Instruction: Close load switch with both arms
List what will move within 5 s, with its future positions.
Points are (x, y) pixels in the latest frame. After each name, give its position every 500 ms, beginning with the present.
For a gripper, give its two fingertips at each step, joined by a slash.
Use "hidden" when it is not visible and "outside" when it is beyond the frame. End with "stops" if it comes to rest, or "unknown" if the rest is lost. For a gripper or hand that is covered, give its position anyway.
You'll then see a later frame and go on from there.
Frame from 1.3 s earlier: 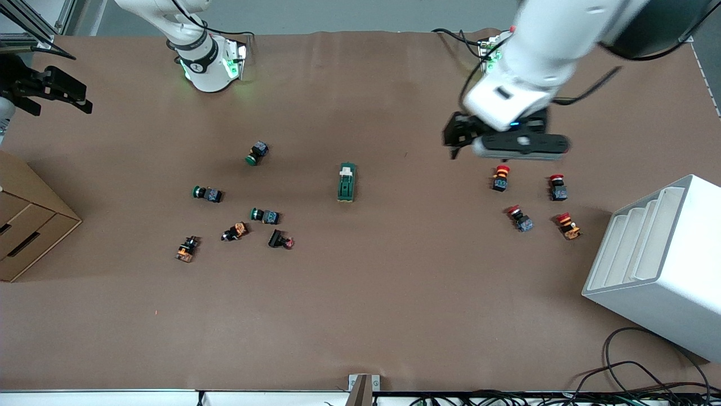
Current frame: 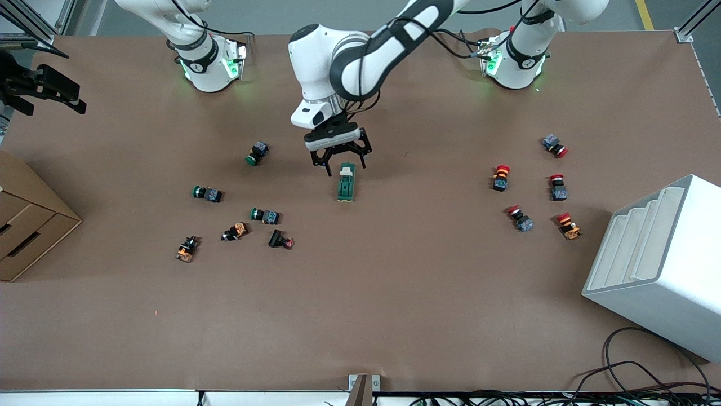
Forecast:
robot's right gripper: (34, 111)/(83, 109) (48, 131)/(94, 129) (67, 160)/(110, 158) (89, 164)/(130, 168) (132, 167)/(170, 179) (208, 180)/(240, 199) (265, 183)/(291, 204) (313, 176)/(334, 194) (334, 173)/(354, 189) (338, 170)/(358, 186) (342, 166)/(363, 181)

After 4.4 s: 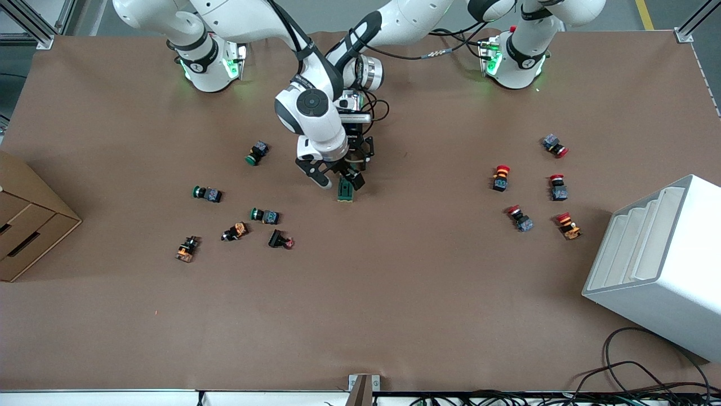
white load switch lever: (346, 173) (346, 173) (346, 173) (346, 175) (344, 187) (342, 193) hidden hidden (345, 196) stops
robot's left gripper: (337, 170)/(364, 170) (337, 170)/(364, 170) (336, 166)/(363, 167) (336, 166)/(363, 167) (336, 166)/(363, 167) (336, 166)/(363, 167) (336, 166)/(363, 167) (336, 166)/(363, 167) (336, 166)/(363, 165) (324, 163)/(352, 157) (322, 177)/(352, 166)
robot's right gripper: (337, 172)/(357, 187) (342, 166)/(362, 182) (345, 167)/(365, 183) (347, 168)/(366, 185) (345, 184)/(363, 202) (346, 188)/(363, 207) (346, 196)/(363, 215) (335, 211)/(354, 231) (277, 232)/(302, 248) (170, 217)/(206, 222) (80, 199)/(118, 198)

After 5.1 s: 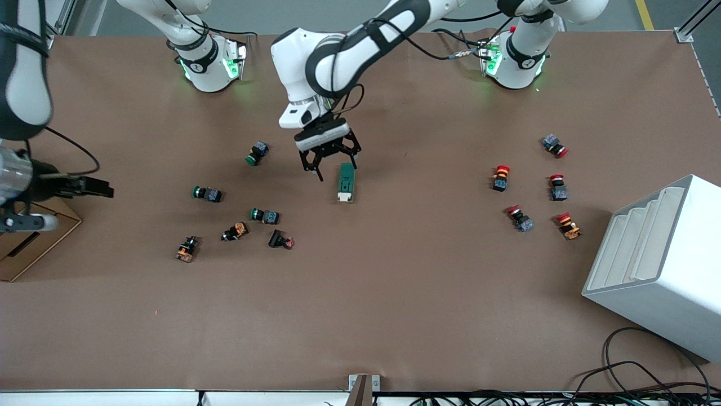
robot's left gripper: (323, 180)/(353, 168) (354, 199)/(391, 186) (414, 219)/(454, 204) (465, 228)/(506, 214) (571, 201)/(617, 197) (613, 166)/(662, 165) (609, 126)/(658, 127) (593, 103)/(642, 105) (603, 111)/(652, 112) (604, 112)/(654, 113) (614, 119)/(665, 118)
robot's right gripper: (74, 195)/(111, 194) (52, 179)/(96, 179) (68, 178)/(113, 176) (63, 163)/(109, 162) (55, 143)/(100, 142) (40, 121)/(88, 120) (47, 121)/(93, 120) (44, 117)/(90, 116) stops

